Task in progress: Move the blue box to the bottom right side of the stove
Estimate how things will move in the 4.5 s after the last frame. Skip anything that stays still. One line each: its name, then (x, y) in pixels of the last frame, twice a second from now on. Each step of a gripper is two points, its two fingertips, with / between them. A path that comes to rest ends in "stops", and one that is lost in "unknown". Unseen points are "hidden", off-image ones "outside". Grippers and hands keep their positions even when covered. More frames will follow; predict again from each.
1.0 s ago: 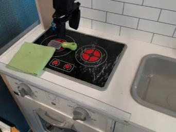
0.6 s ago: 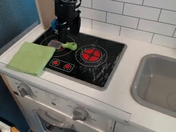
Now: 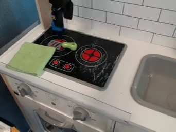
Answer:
blue box: (57, 25) (58, 25) (58, 25) (58, 25) (58, 23) (70, 20) (80, 47) (84, 66) (85, 66) (85, 66)
black robot gripper: (60, 28)/(70, 19) (62, 23)/(69, 15) (60, 28)/(66, 21) (58, 32)/(64, 26) (58, 30)/(64, 25) (70, 30)/(76, 23) (78, 57)/(86, 49) (80, 76)/(90, 67) (80, 78)/(92, 68) (79, 79)/(93, 67)

